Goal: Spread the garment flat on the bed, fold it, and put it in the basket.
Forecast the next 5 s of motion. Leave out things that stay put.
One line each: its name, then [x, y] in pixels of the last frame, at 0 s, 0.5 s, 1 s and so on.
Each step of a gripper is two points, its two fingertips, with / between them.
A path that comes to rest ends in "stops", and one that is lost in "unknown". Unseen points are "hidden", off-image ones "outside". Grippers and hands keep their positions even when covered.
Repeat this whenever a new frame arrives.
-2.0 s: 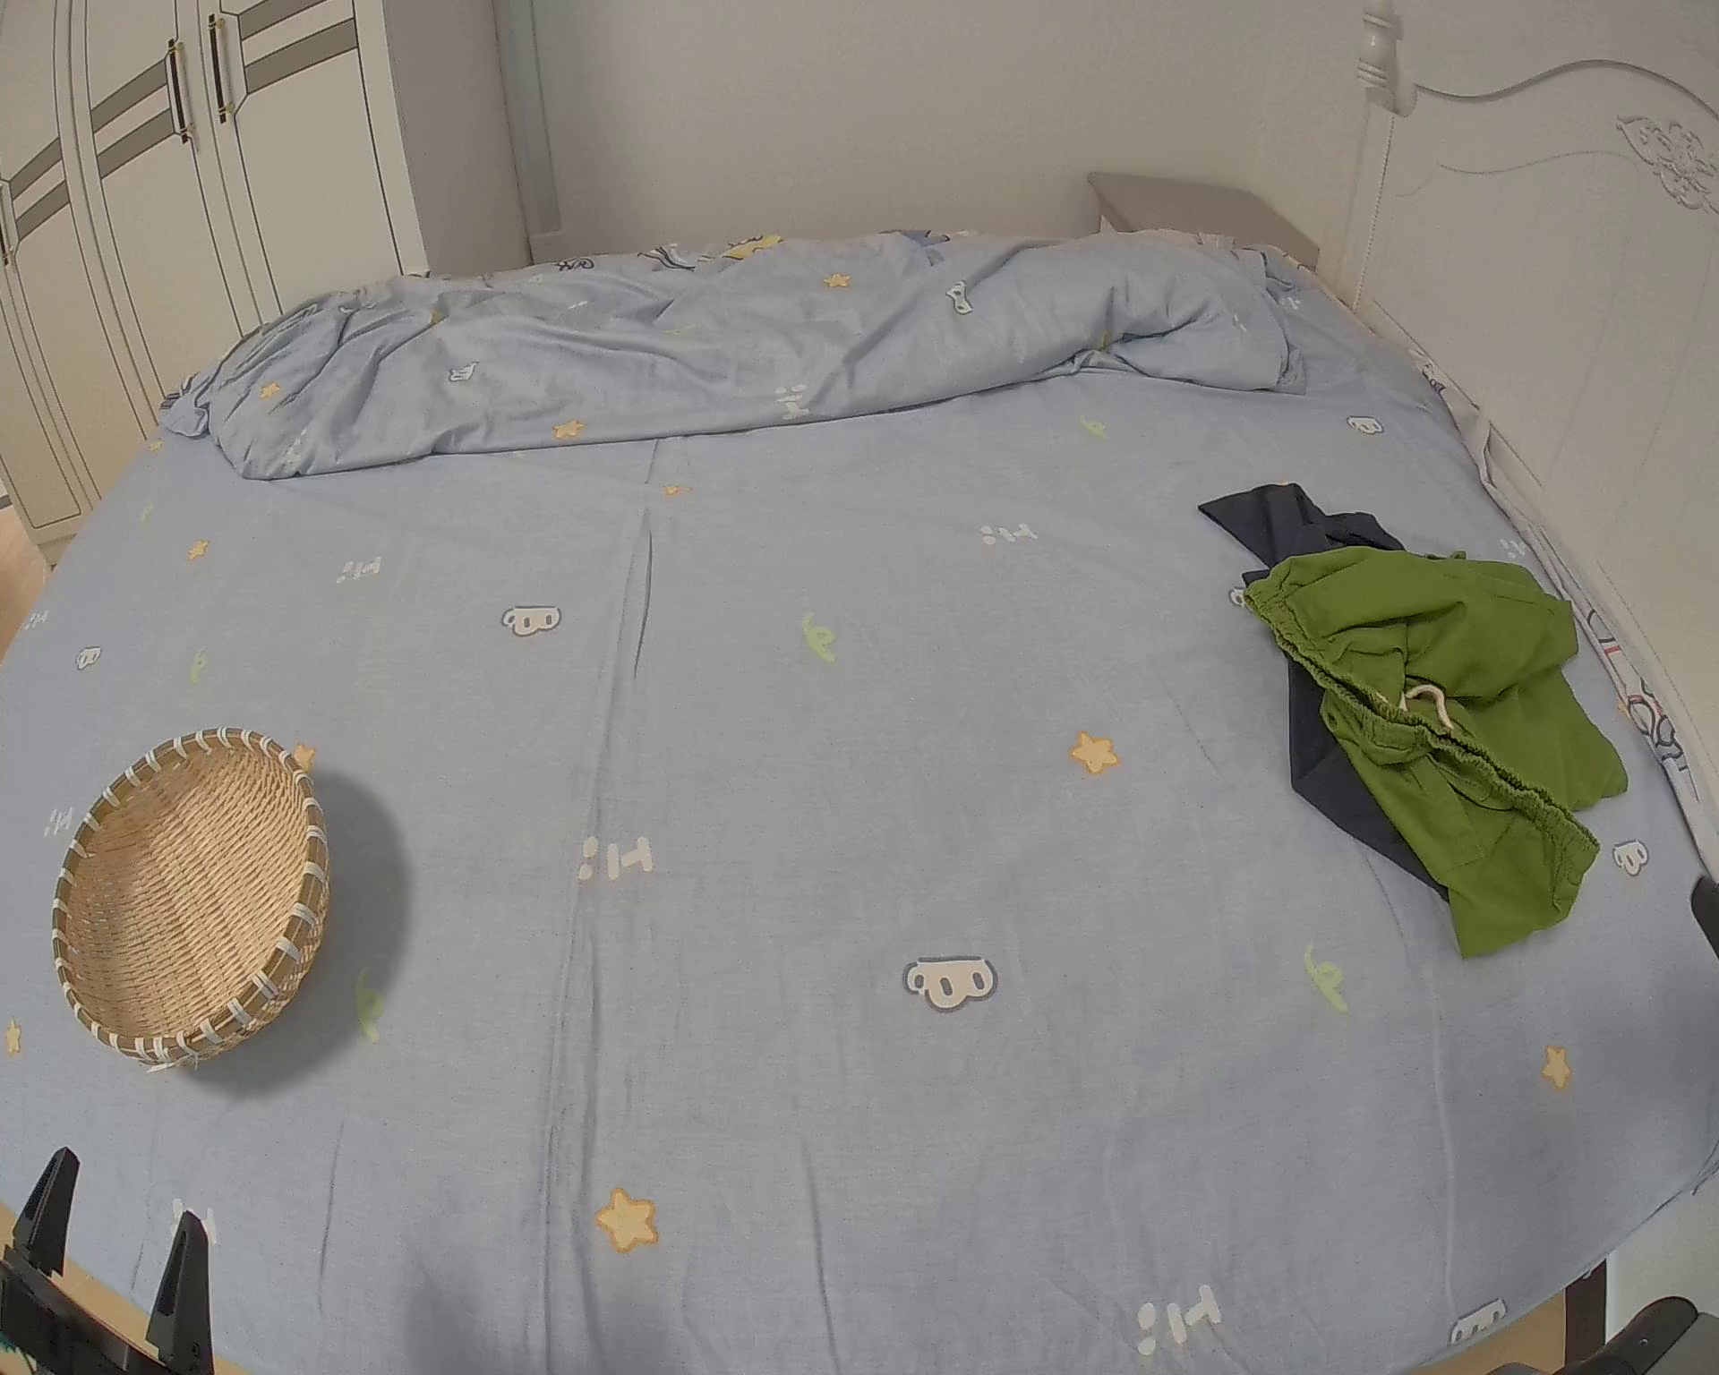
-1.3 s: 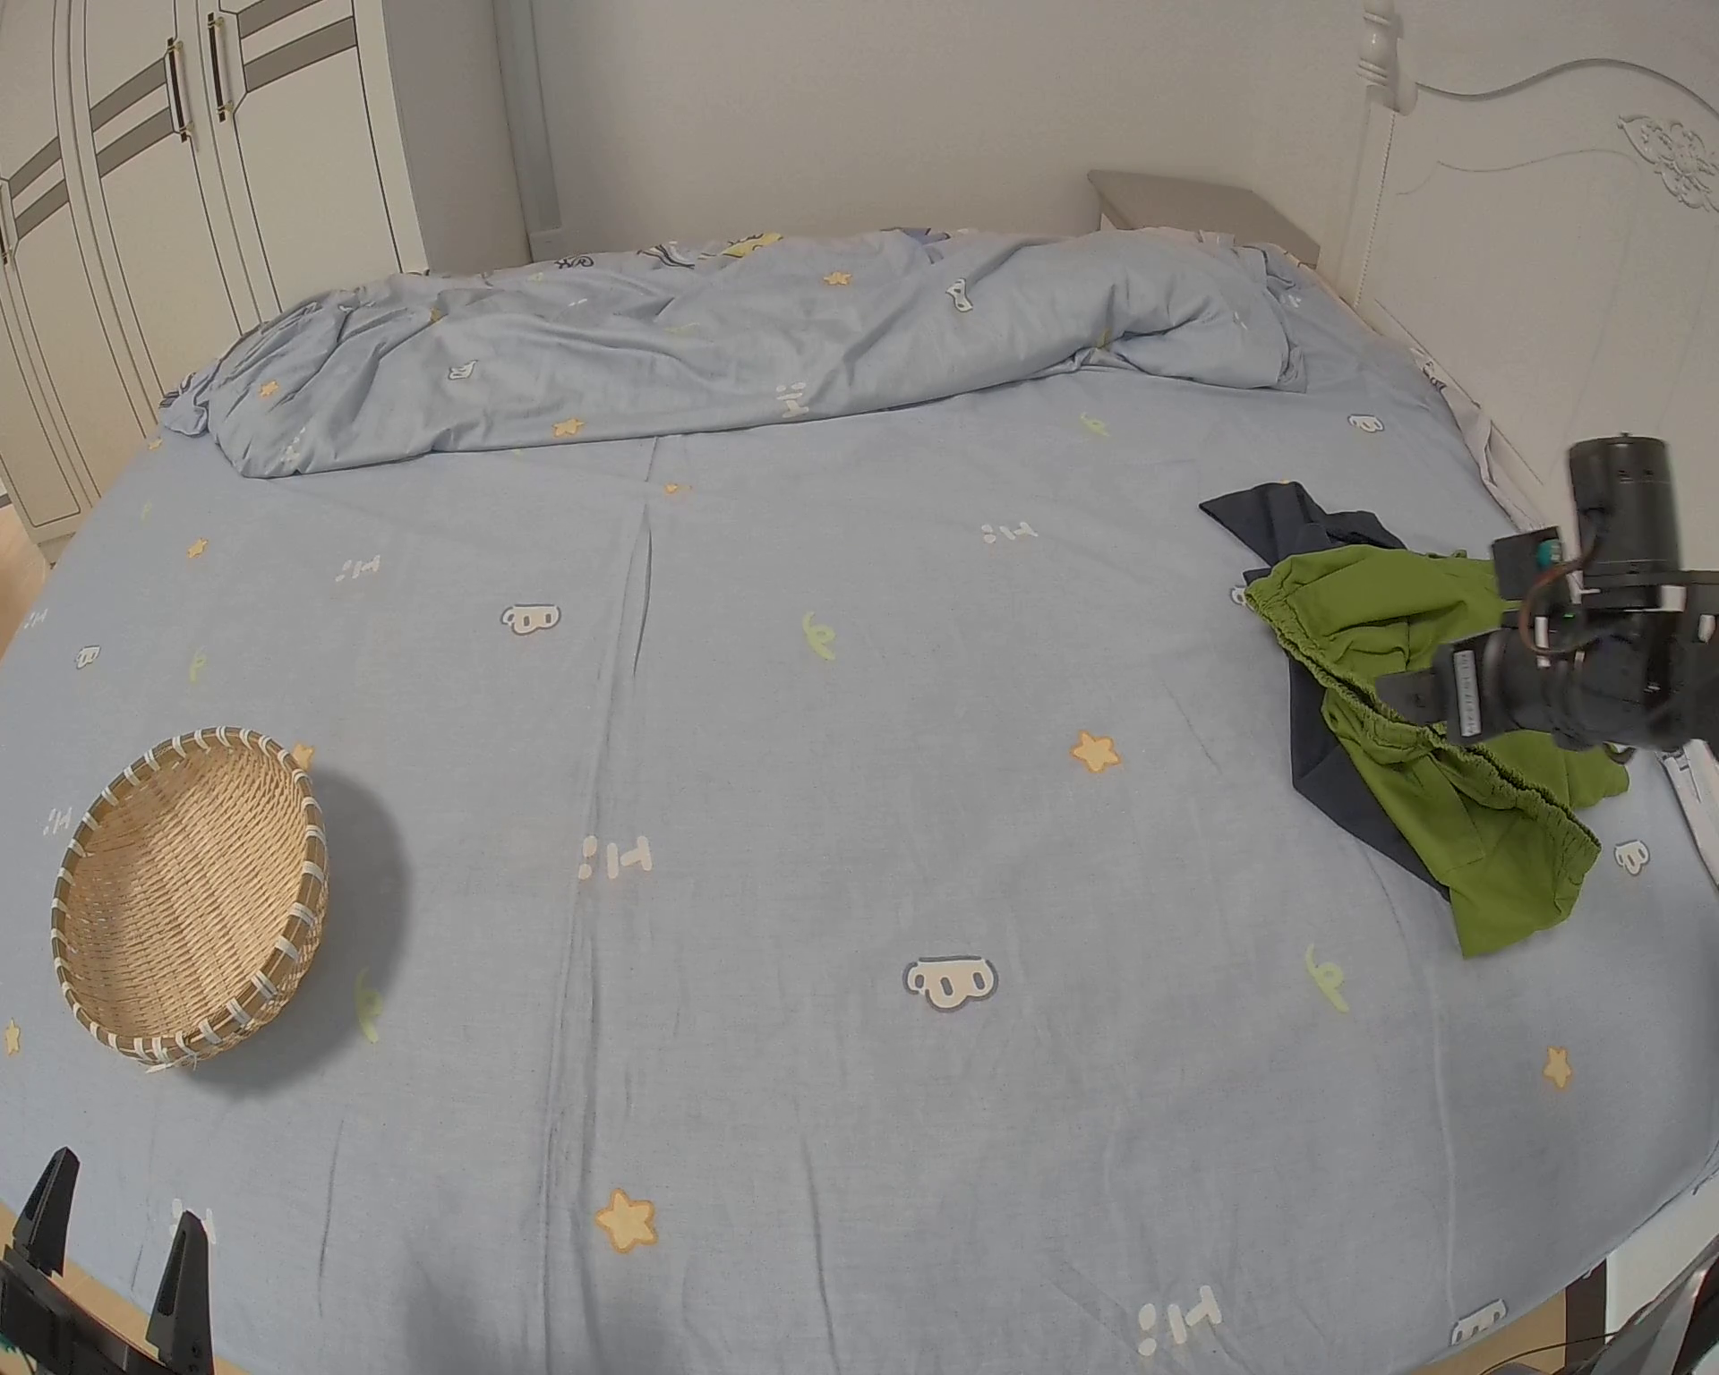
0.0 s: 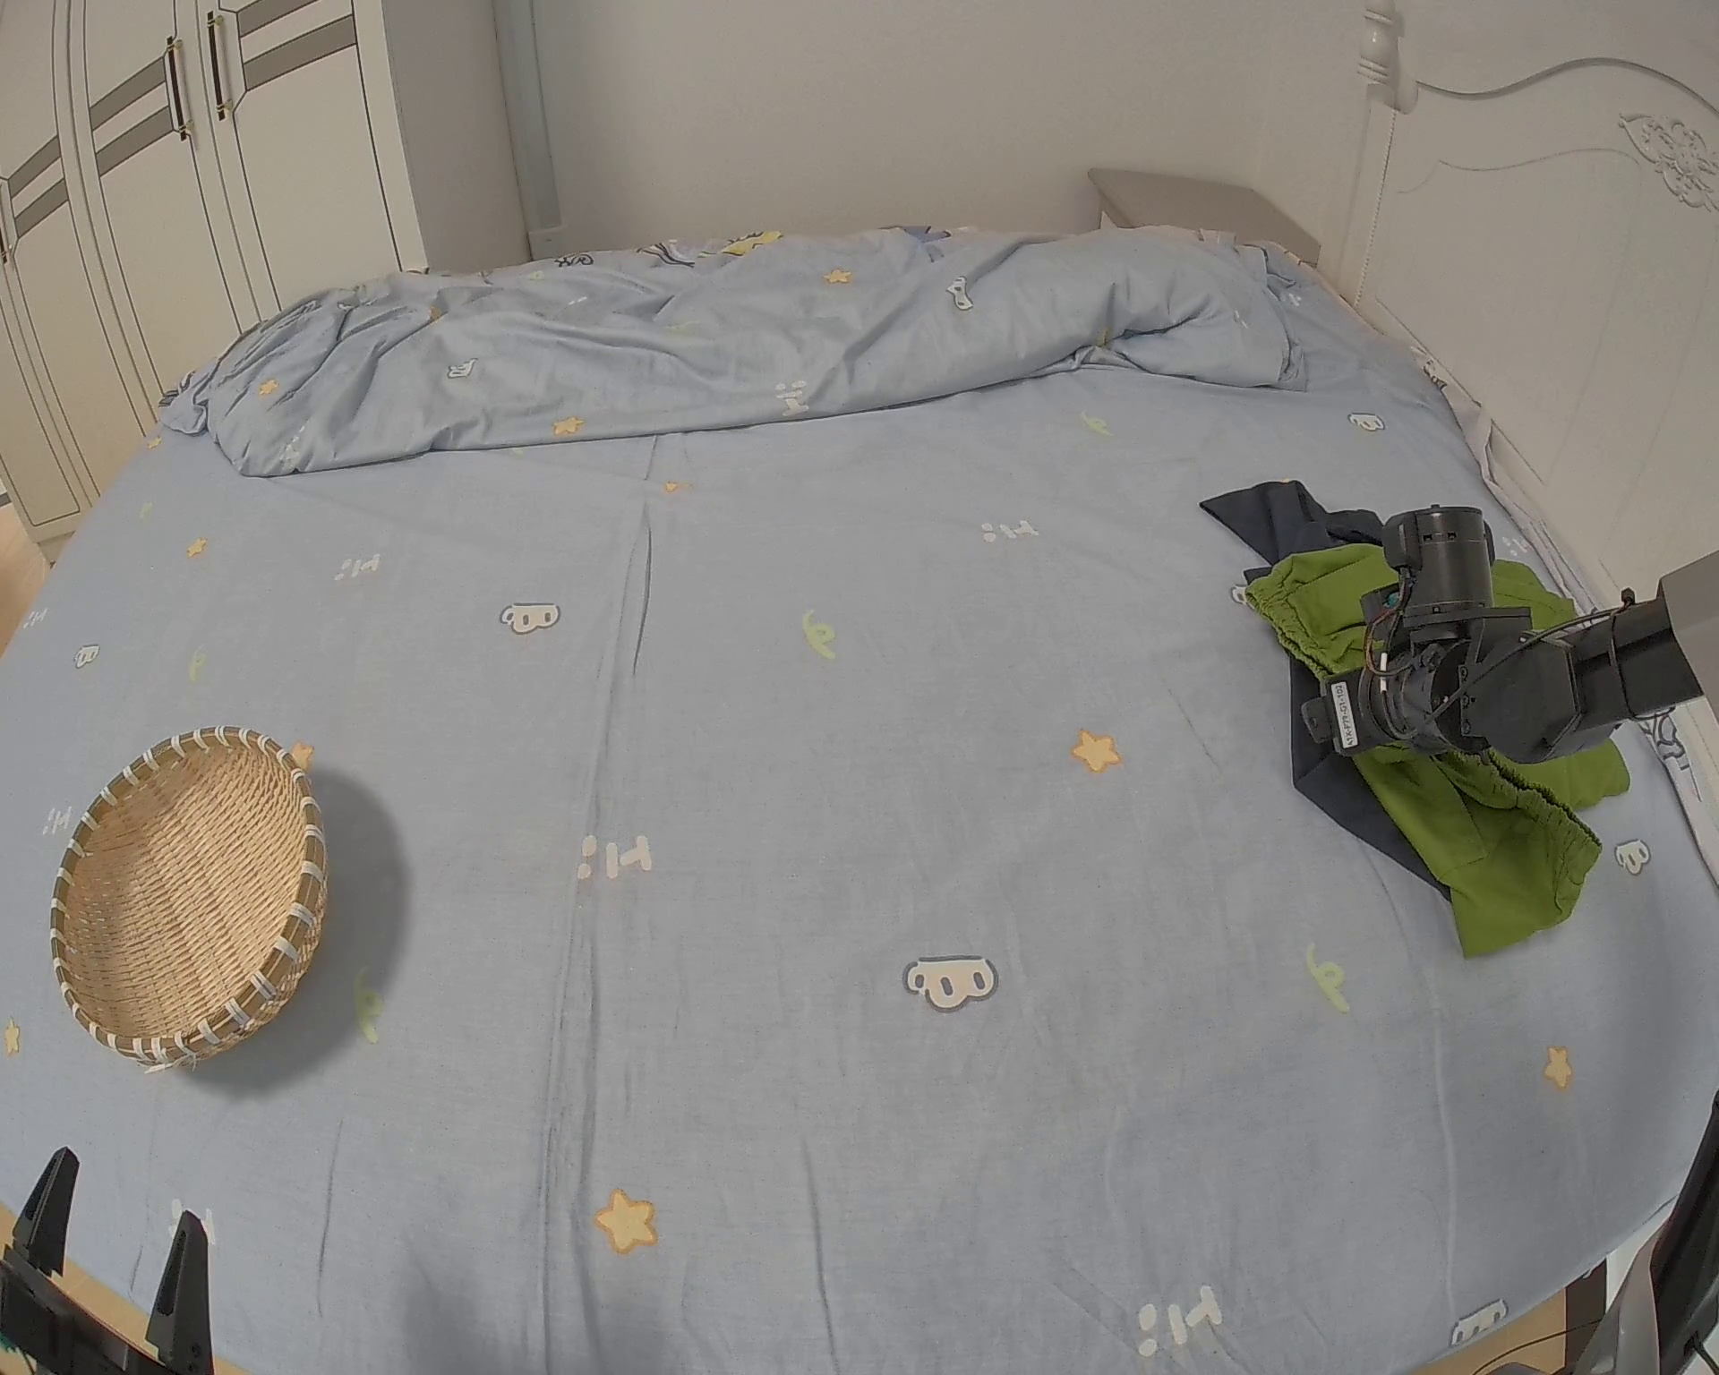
green drawstring shorts: [1456, 717] [1446, 727] [1437, 736] [1421, 749] [1367, 764] [1246, 759] [1092, 813] [1029, 828] [1000, 873] [972, 918] [972, 918]
robot's right gripper: [1312, 709]/[1418, 674] [1362, 698]/[1374, 694] [1366, 683]/[1379, 680] [1316, 642]/[1332, 640] [1205, 687]/[1222, 686] [1018, 575]/[1038, 575] [777, 700]/[801, 698] [744, 656]/[768, 657] [667, 753]/[803, 746] [738, 771]/[922, 754] [1040, 701]/[1198, 709]

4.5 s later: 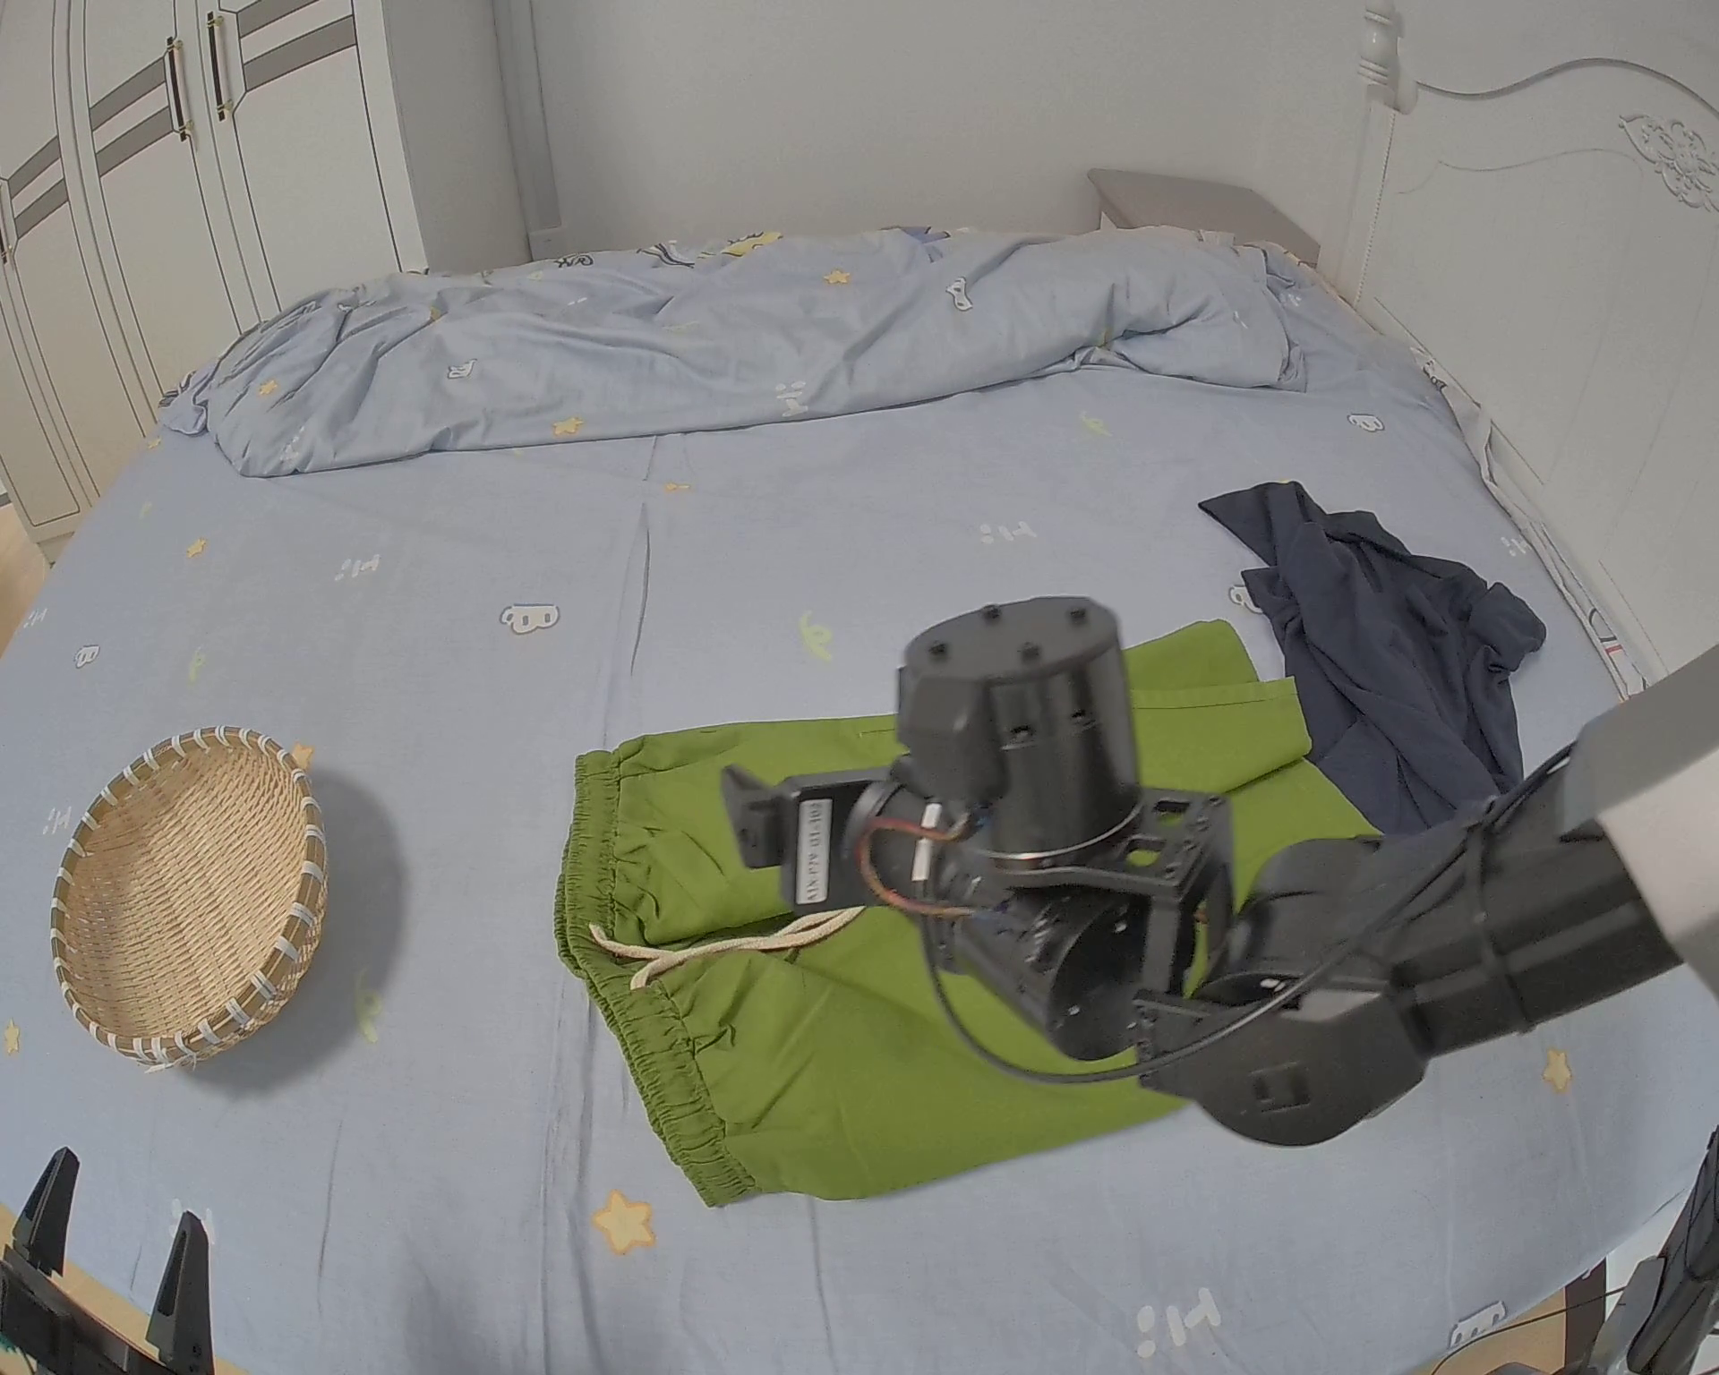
green drawstring shorts: [972, 918] [972, 918] [972, 918] [972, 918] [972, 918] [972, 918] [972, 918] [972, 921] [946, 939] [901, 981] [877, 986]
robot's left gripper: [72, 1146]/[193, 1213] [62, 1134]/[184, 1206] outside [376, 1005]/[463, 1069] [607, 1186]/[704, 1262] [662, 1181]/[759, 1251] [701, 1146]/[798, 1209] [742, 1175]/[754, 1183] [669, 1196]/[680, 1201] [476, 1216]/[486, 1219] [441, 1182]/[450, 1183]
robot's right gripper: [738, 771]/[922, 754] [1040, 701]/[1198, 709] [1146, 690]/[1285, 706] [1223, 715]/[1349, 734] [1244, 743]/[1366, 760] [1240, 750]/[1363, 766] [1240, 754]/[1363, 769] [1240, 760]/[1363, 774] [1238, 795]/[1362, 804] [1283, 887]/[1386, 911] [1283, 965]/[1362, 1003]

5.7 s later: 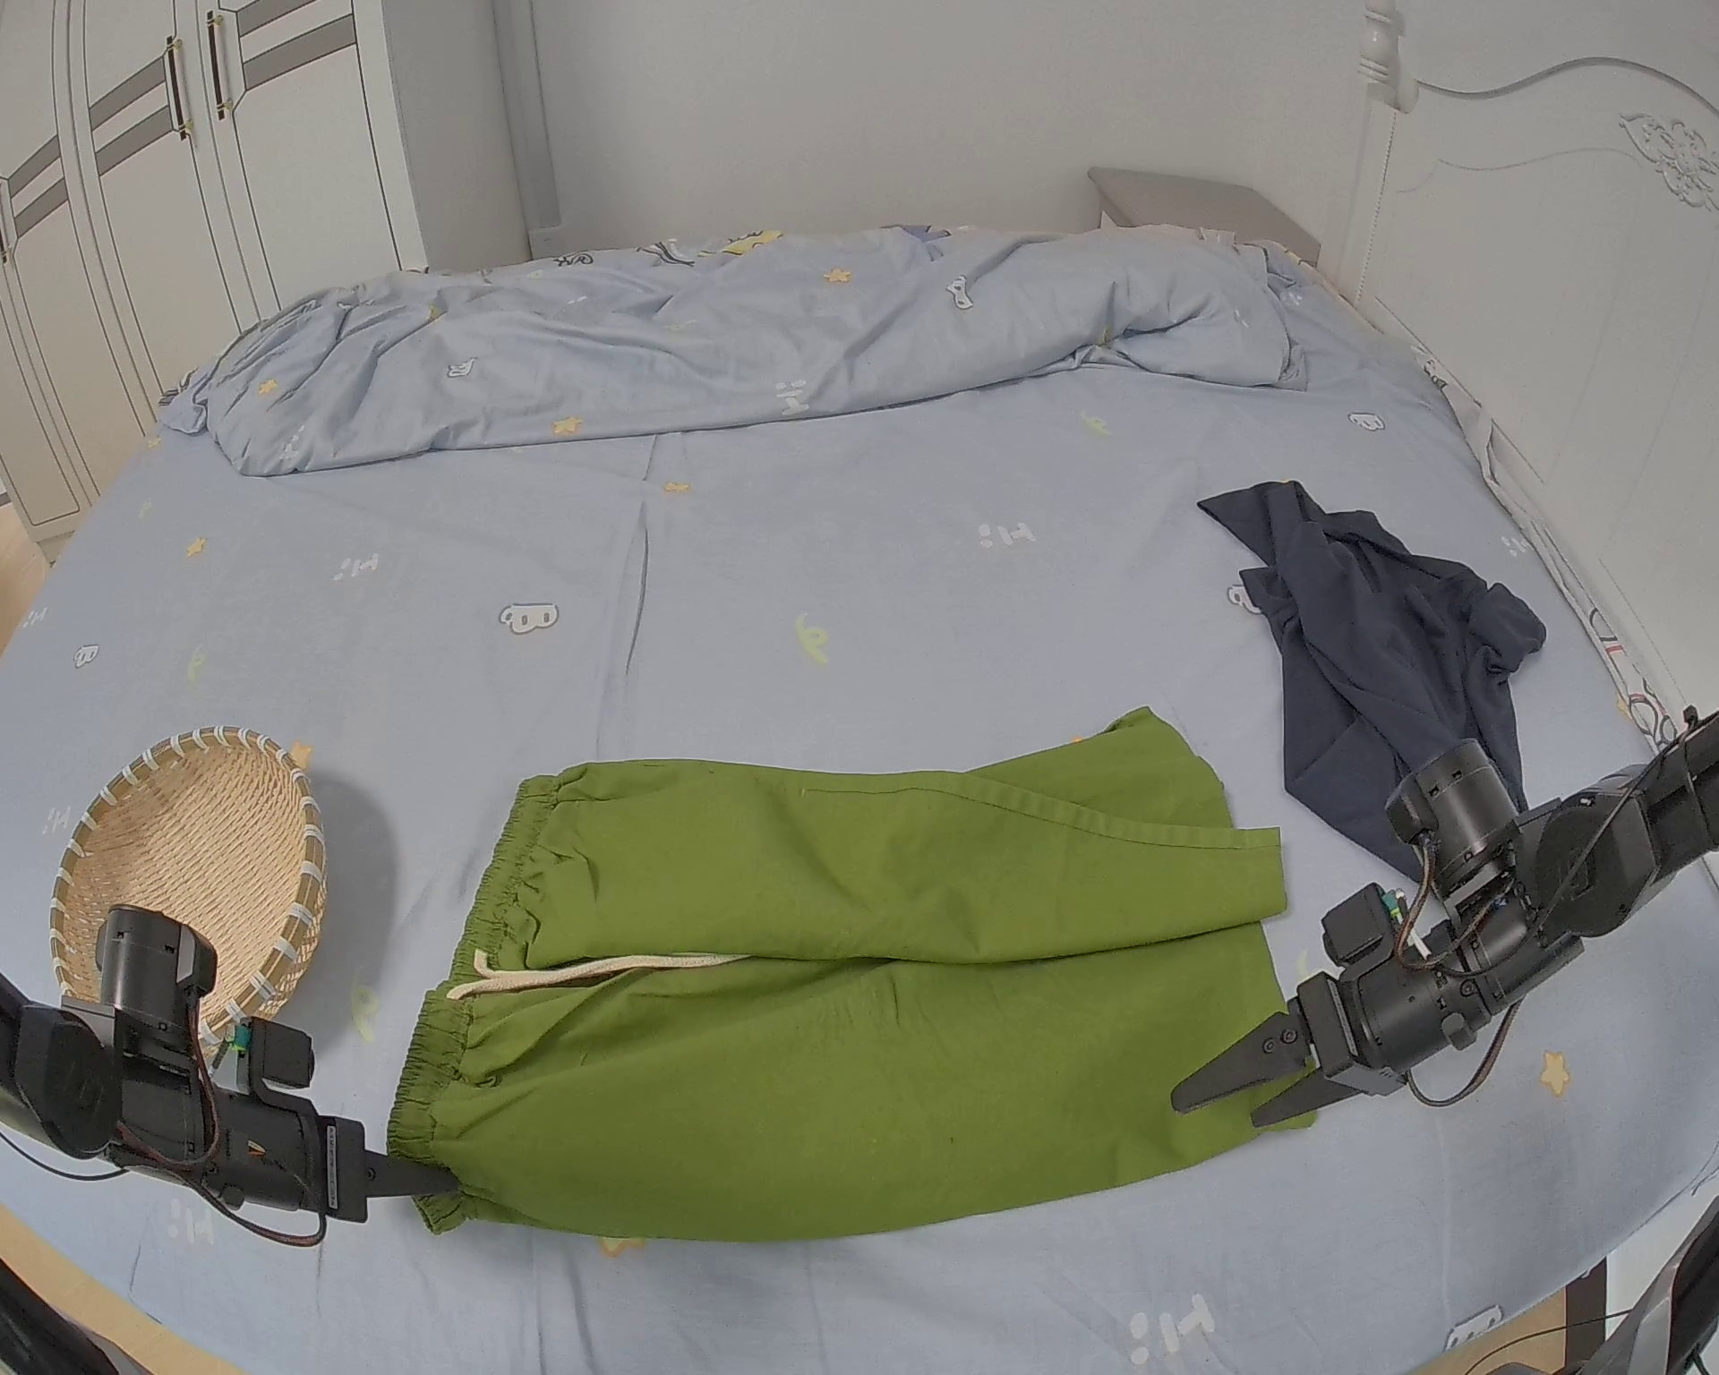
green drawstring shorts: [868, 988] [868, 988] [868, 988] [868, 988] [868, 988] [868, 988] [869, 990] [873, 991] [883, 1016] [887, 1070] [881, 1114]
robot's left gripper: [441, 1174]/[450, 1175] [440, 1171]/[450, 1172] [442, 1173]/[451, 1174] [444, 1174]/[453, 1175] [444, 1175]/[453, 1176] [447, 1177]/[456, 1178] [447, 1177]/[456, 1179] [448, 1179]/[457, 1180] [440, 1211]/[449, 1212] [412, 1242]/[421, 1243] [414, 1271]/[423, 1272]
robot's right gripper: [1179, 1101]/[1256, 1116] [1229, 1074]/[1300, 1099] [1255, 1077]/[1324, 1100] [1230, 1110]/[1291, 1133] [1248, 1101]/[1303, 1122] [1246, 1085]/[1296, 1107] [1238, 1078]/[1284, 1099] [1288, 1082]/[1292, 1084] [1309, 1109]/[1313, 1111] [1355, 1201]/[1361, 1200] [1328, 1269]/[1335, 1267]

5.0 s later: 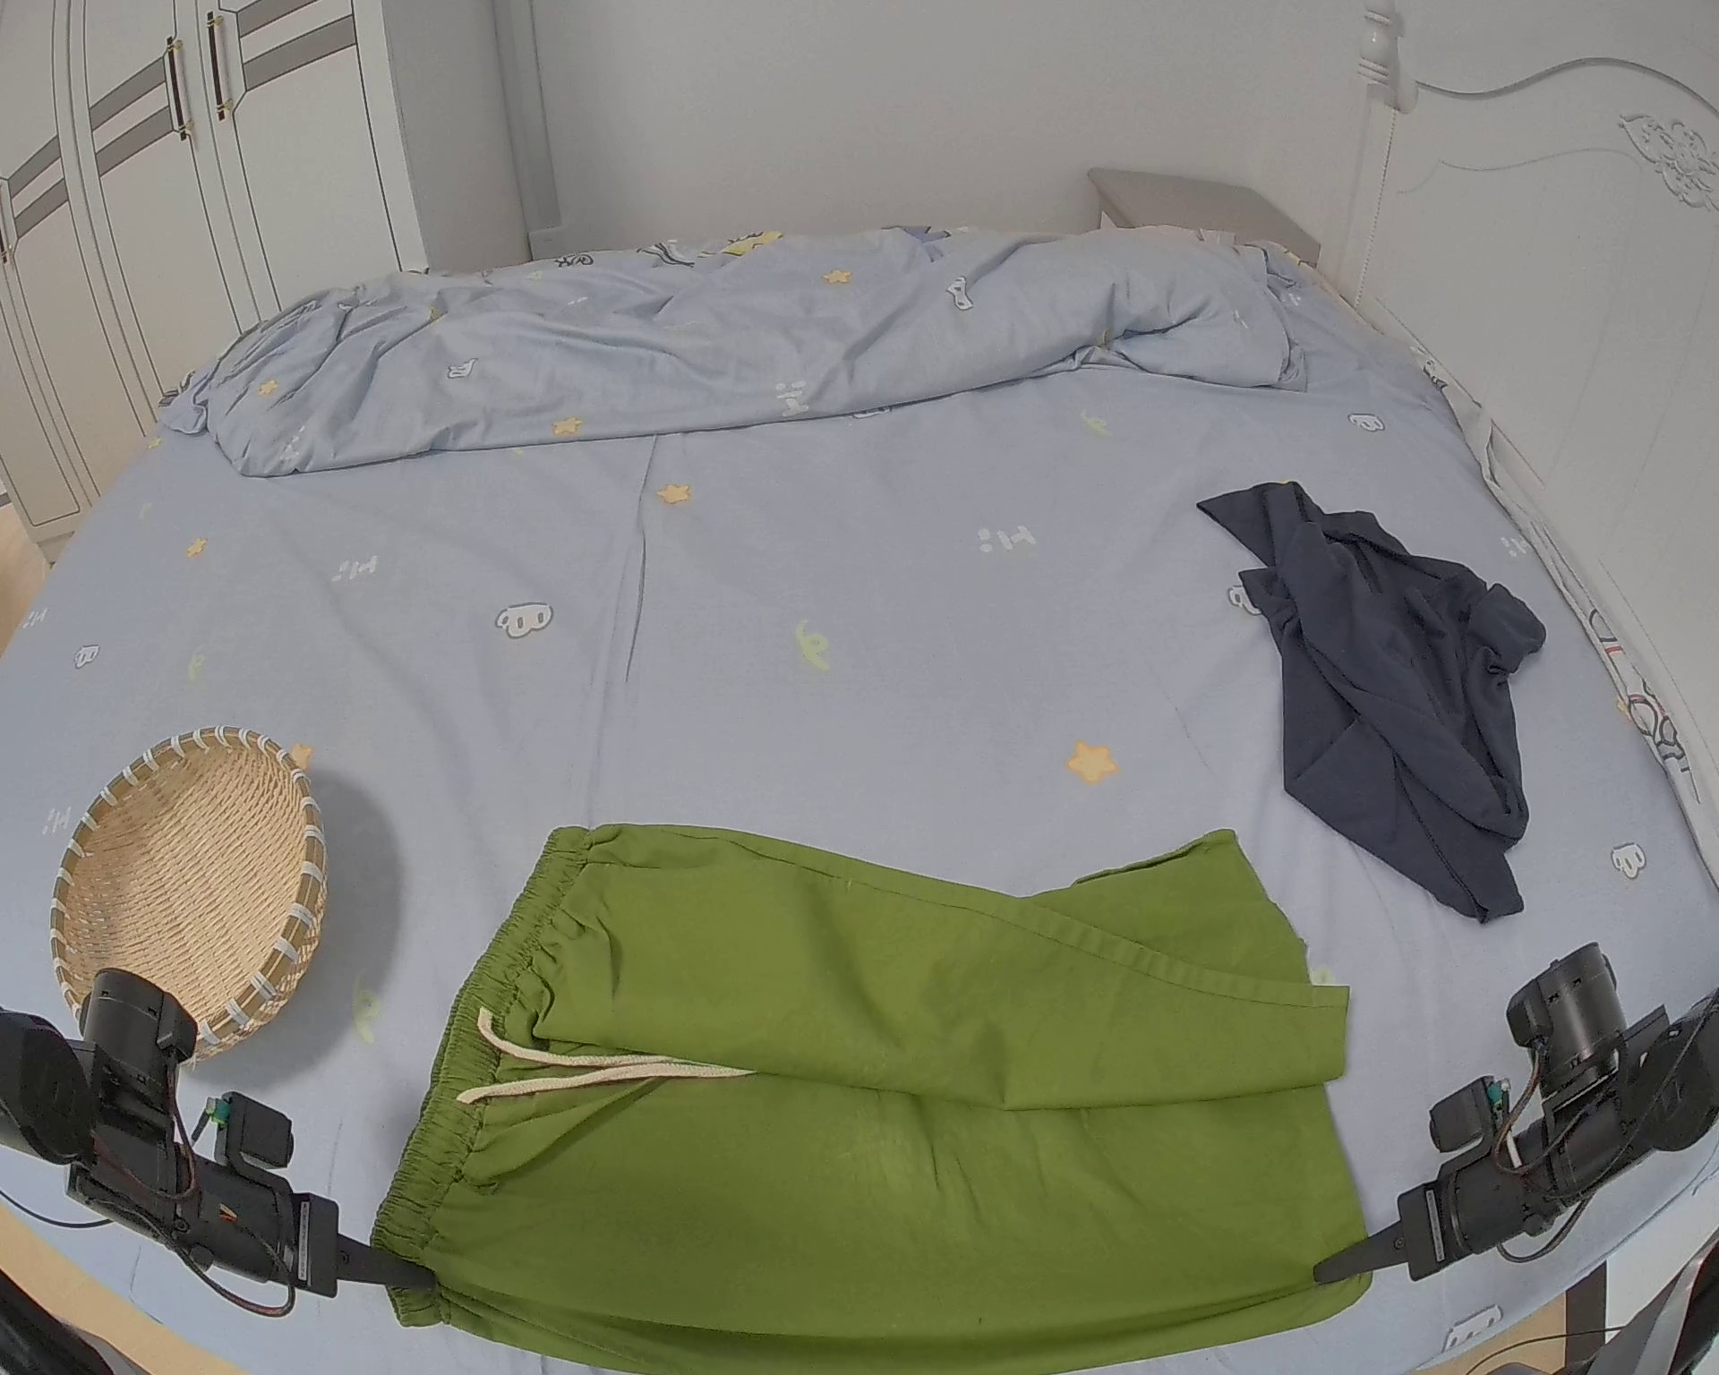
robot's left gripper: [414, 1271]/[423, 1272] [401, 1281]/[465, 1289] [344, 1195]/[423, 1197] [338, 902]/[422, 837] [487, 782]/[580, 722] [537, 835]/[631, 783] [556, 863]/[650, 817] [594, 848]/[603, 844] [549, 830]/[558, 826] stops
robot's right gripper: [1328, 1269]/[1335, 1267] [1289, 1314]/[1345, 1296] [1315, 1245]/[1388, 1226] [1358, 974]/[1432, 972] [1306, 849]/[1384, 855] [1287, 873]/[1367, 878] [1289, 871]/[1369, 877] [1288, 874]/[1368, 880] [1308, 937]/[1390, 940] [1288, 1008]/[1371, 1000] [1315, 1011]/[1322, 1010]

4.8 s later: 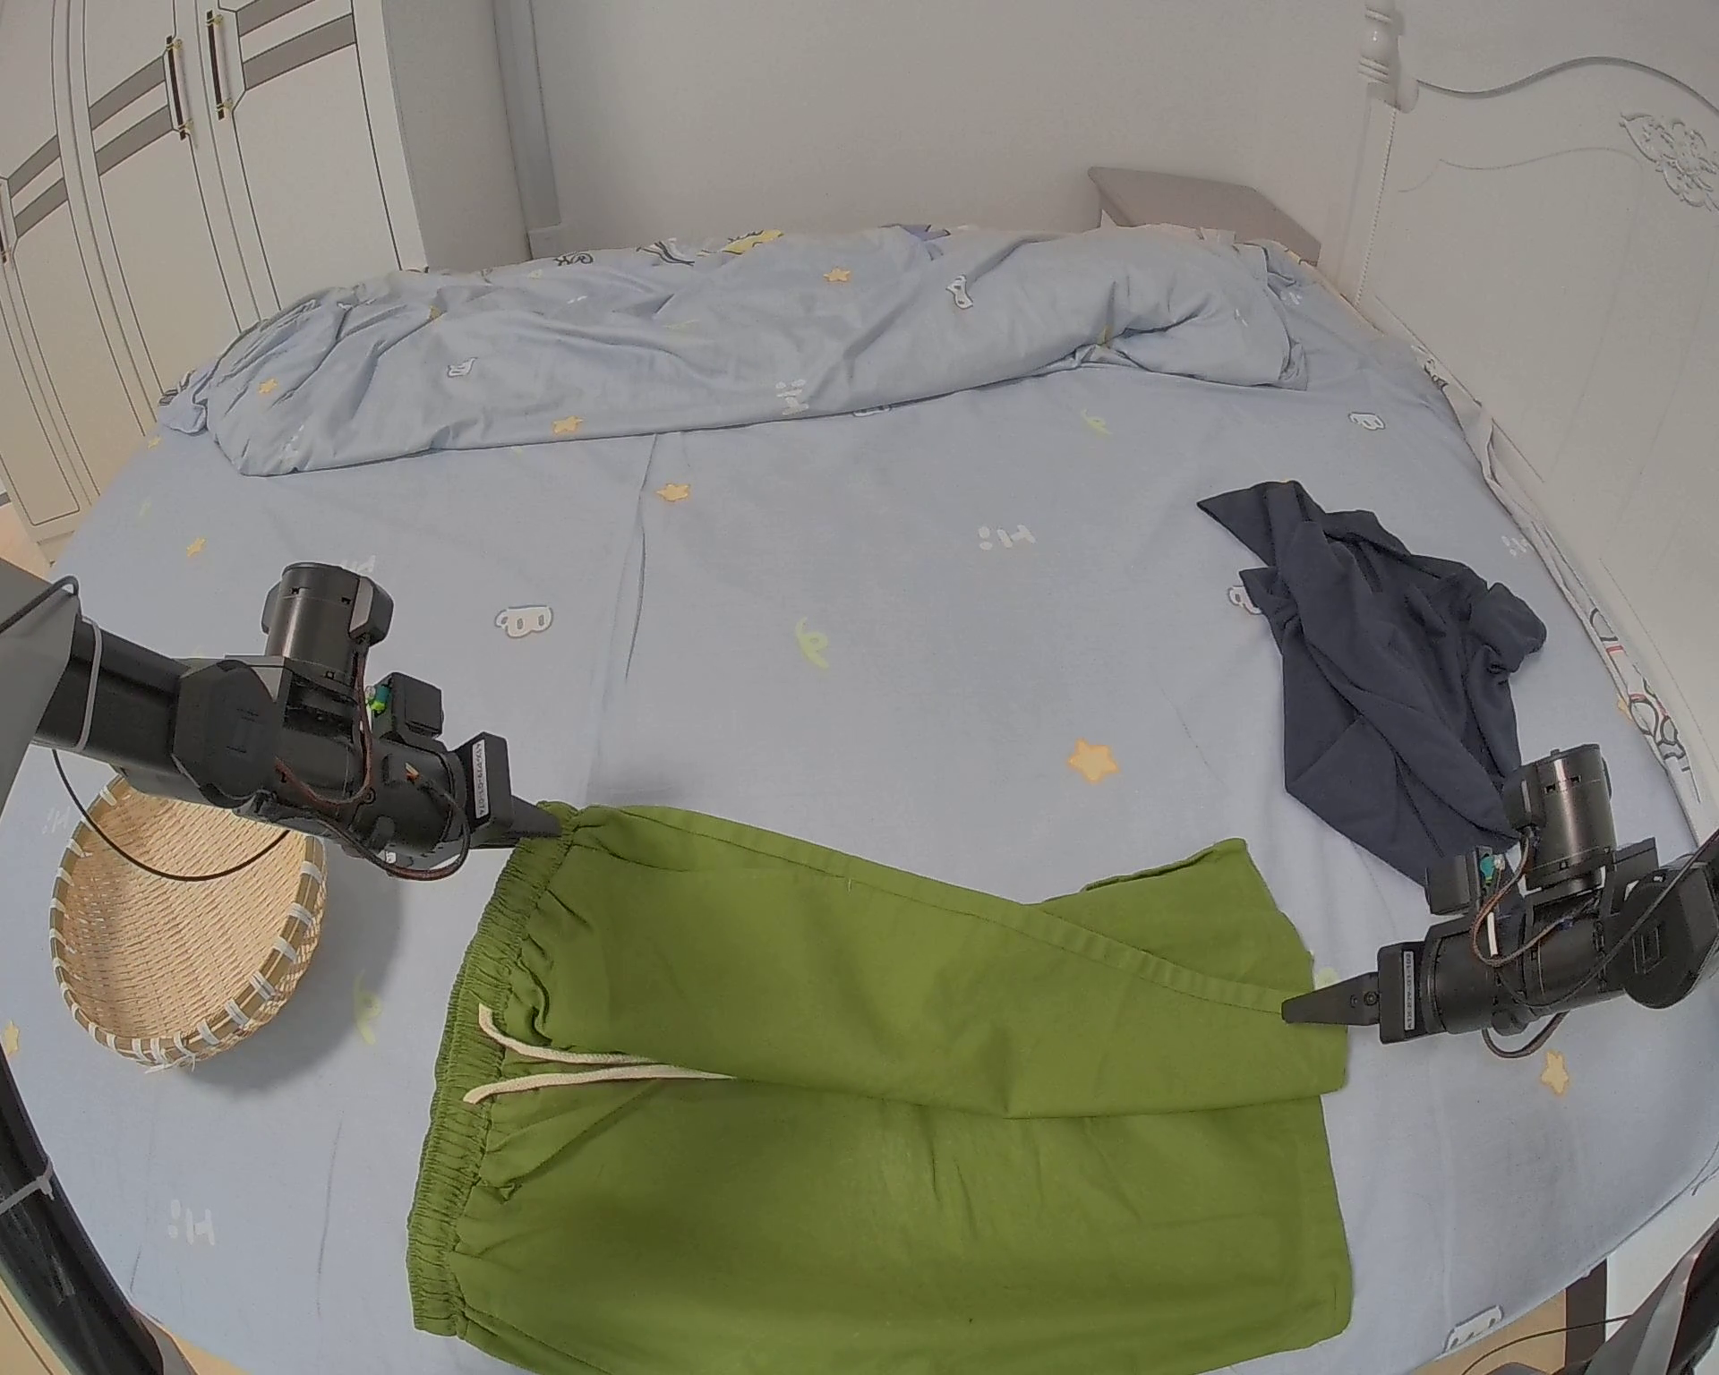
green drawstring shorts: [876, 1114] [876, 1114] [878, 1093] [869, 1034] [871, 998] [872, 995] stops
robot's left gripper: [548, 827]/[557, 823] [546, 826]/[555, 822] [500, 808]/[509, 803] [431, 756]/[440, 752] [410, 746]/[419, 741] [414, 753]/[423, 748] [418, 750]/[426, 745] [418, 741]/[426, 736] [429, 729]/[437, 725] [421, 719]/[428, 716] [416, 719]/[424, 715]
robot's right gripper: [1288, 1011]/[1349, 1003] [1320, 1005]/[1326, 1004] [1326, 864]/[1332, 864] [1307, 657]/[1314, 657] [1322, 598]/[1330, 599] [1412, 614]/[1417, 613] [1332, 625]/[1339, 625] [1243, 602]/[1251, 602] [1203, 585]/[1211, 585] [1164, 597]/[1171, 597] [1154, 611]/[1161, 611]

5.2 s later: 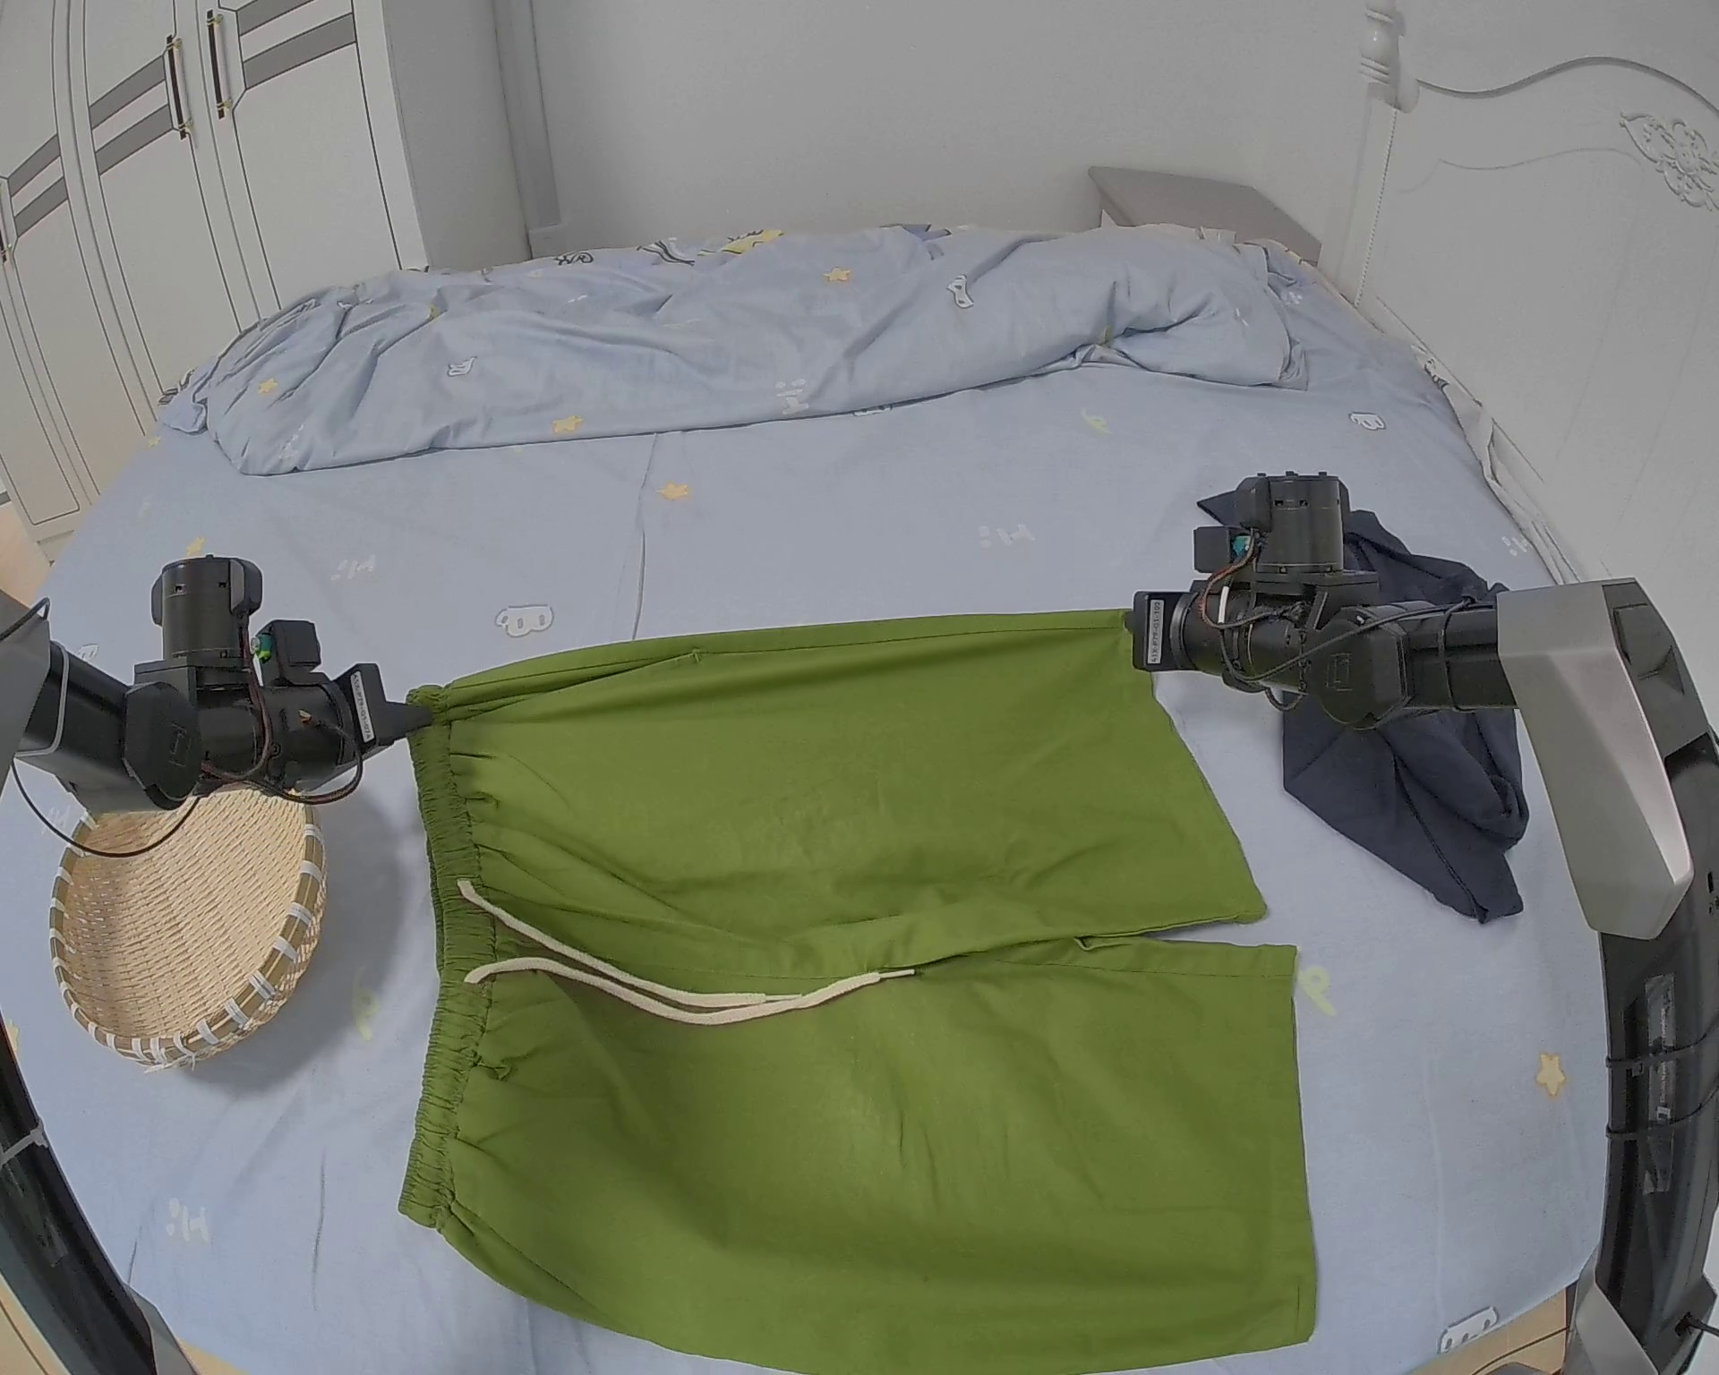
robot's left gripper: [408, 717]/[416, 714] [402, 741]/[479, 705] [401, 749]/[485, 703] [417, 1063]/[492, 1025] [423, 1176]/[499, 1157] [415, 1192]/[493, 1180] [448, 1222]/[523, 1213] [433, 1212]/[507, 1203] [460, 1209]/[471, 1208] [446, 1215]/[453, 1215] [396, 1202]/[404, 1201]
robot's right gripper: [1150, 617]/[1158, 617] [1102, 624]/[1194, 623] [1123, 630]/[1225, 640] [1234, 757]/[1341, 776] [1294, 761]/[1396, 789] [1292, 769]/[1396, 793] [1293, 769]/[1396, 794] [1292, 772]/[1395, 797] [1291, 778]/[1395, 802] [1286, 828]/[1390, 846] [1297, 1105]/[1397, 1085]

